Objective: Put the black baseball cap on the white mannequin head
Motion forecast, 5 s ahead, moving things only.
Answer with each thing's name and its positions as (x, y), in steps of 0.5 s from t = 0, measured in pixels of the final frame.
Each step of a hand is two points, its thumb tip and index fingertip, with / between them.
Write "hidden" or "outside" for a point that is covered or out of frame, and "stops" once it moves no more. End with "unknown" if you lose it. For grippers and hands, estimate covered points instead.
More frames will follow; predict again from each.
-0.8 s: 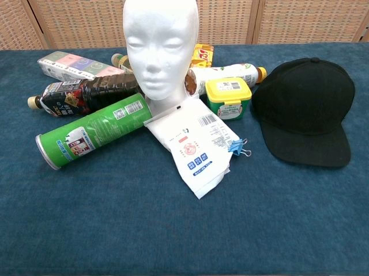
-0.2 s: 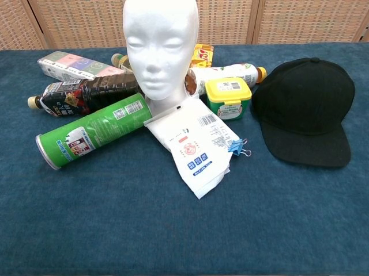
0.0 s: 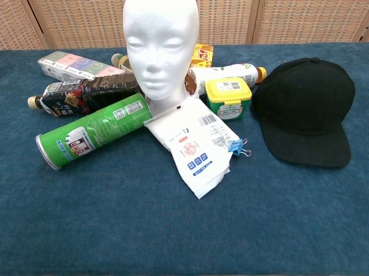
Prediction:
black baseball cap: (304, 110) (304, 110) (304, 110) (304, 110) (304, 110) (305, 110) (304, 95) (302, 70) (301, 67) (308, 59) (308, 32)
five-fingered robot hand: outside outside (344, 165)/(322, 113) (322, 168)/(306, 122) (312, 170)/(298, 129) (313, 169)/(301, 129) (318, 147)/(310, 115) (319, 107)/(313, 82) (315, 101)/(306, 86) (321, 80)/(319, 62) (328, 30)/(330, 20)

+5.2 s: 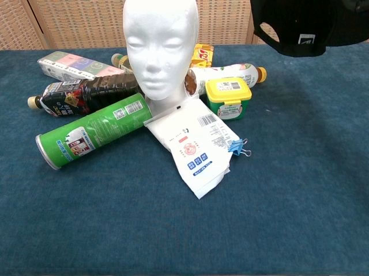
black baseball cap: (306, 17) (271, 0) (238, 0) (219, 0) (192, 0) (176, 0) (168, 1) (161, 6) (161, 15) stops
five-fingered robot hand: (331, 5)/(333, 0) outside outside outside outside outside outside (169, 25)/(168, 1) (179, 40)/(171, 3) (211, 66)/(183, 9) (273, 77)/(232, 2)

